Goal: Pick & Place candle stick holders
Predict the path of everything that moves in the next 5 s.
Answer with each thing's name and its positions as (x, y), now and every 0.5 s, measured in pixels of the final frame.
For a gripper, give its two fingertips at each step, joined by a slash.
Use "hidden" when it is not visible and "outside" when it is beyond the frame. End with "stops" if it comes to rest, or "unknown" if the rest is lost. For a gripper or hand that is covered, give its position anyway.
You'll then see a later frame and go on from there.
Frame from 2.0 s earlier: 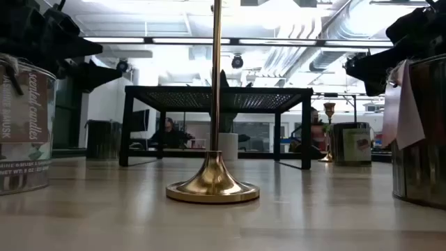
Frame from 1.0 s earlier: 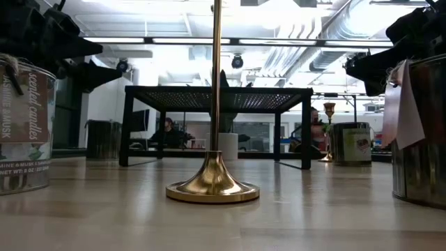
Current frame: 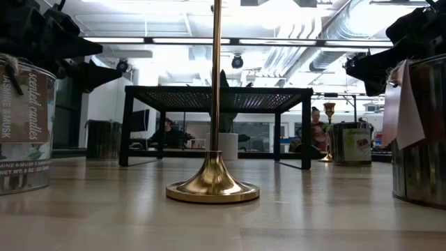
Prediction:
robot's right gripper: (351, 68)/(345, 74) (351, 68)/(345, 74) (351, 68)/(345, 73) (351, 68)/(345, 74) (346, 68)/(342, 75) (345, 45)/(341, 53) (343, 62)/(347, 65) (339, 79)/(345, 80) (327, 85)/(337, 87) (324, 96)/(336, 99) (330, 109)/(344, 110)

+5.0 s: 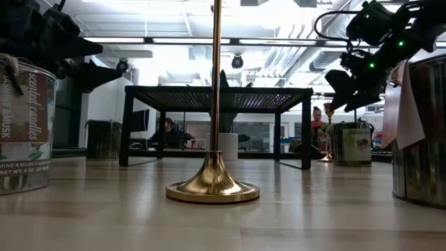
short gold candlestick holder: (329, 132) (329, 132) (329, 132) (329, 132) (329, 132) (329, 132) (329, 132) (328, 131) (326, 130) (315, 105) (303, 80)
robot's right gripper: (330, 109)/(344, 110) (323, 113)/(338, 113) (321, 118)/(337, 117) (317, 114)/(333, 115) (318, 122)/(333, 122) (319, 124)/(331, 123) (322, 124)/(329, 123) (324, 124)/(327, 124) (320, 121)/(321, 121) (303, 105)/(304, 106) (293, 77)/(294, 77)

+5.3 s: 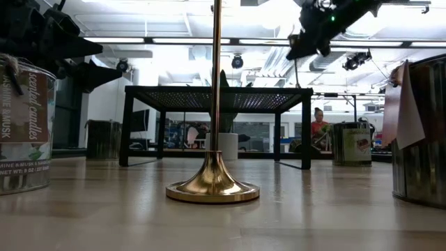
short gold candlestick holder: (296, 65) (276, 61) (267, 66) (268, 70) stops
robot's right gripper: (285, 57)/(286, 58) (266, 49)/(267, 51) (257, 57)/(257, 57) (258, 63)/(259, 63) (257, 64)/(257, 65) (259, 67)/(259, 68) (259, 68)/(260, 69) (259, 68)/(261, 70) (264, 66)/(268, 70) (292, 69)/(296, 75) (345, 96)/(357, 97)

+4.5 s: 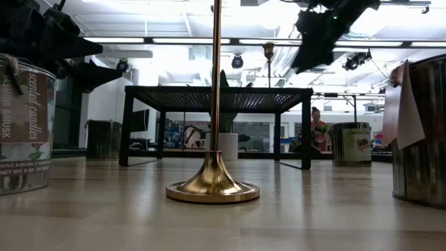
robot's right gripper: (292, 69)/(296, 75) (345, 96)/(357, 97) (364, 106)/(377, 106) (365, 124)/(380, 123) (366, 128)/(382, 127) (366, 133)/(381, 131) (369, 133)/(375, 133) (369, 133)/(373, 133) (369, 133)/(372, 133) stops

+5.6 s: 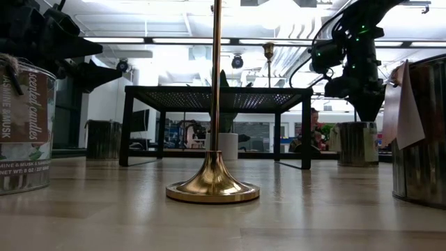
robot's right gripper: (367, 130)/(367, 130) (370, 125)/(370, 125) (369, 120)/(369, 120) (369, 117)/(369, 117) (372, 111)/(376, 111) (366, 108)/(370, 110) (365, 114)/(359, 117) (367, 119)/(358, 121) (366, 130)/(358, 131) (370, 141)/(361, 141) (358, 137)/(356, 140)

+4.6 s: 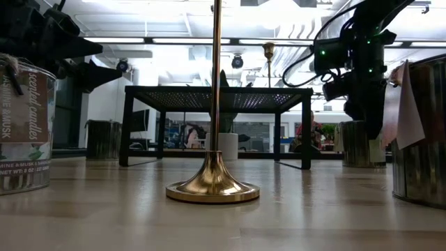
silver candle tin with green label: (364, 144) (364, 144) (364, 144) (364, 144) (367, 140) (373, 126) (381, 108) (383, 87) (358, 56) (321, 36) (275, 35)
robot's right gripper: (370, 141)/(361, 142) (359, 138)/(357, 140) (357, 143)/(357, 145) (357, 143)/(357, 145) (355, 139)/(362, 142) (360, 128)/(375, 133) (371, 110)/(388, 117) (373, 81)/(385, 90) (342, 53)/(354, 65) (309, 27)/(320, 47) (268, 23)/(274, 43)

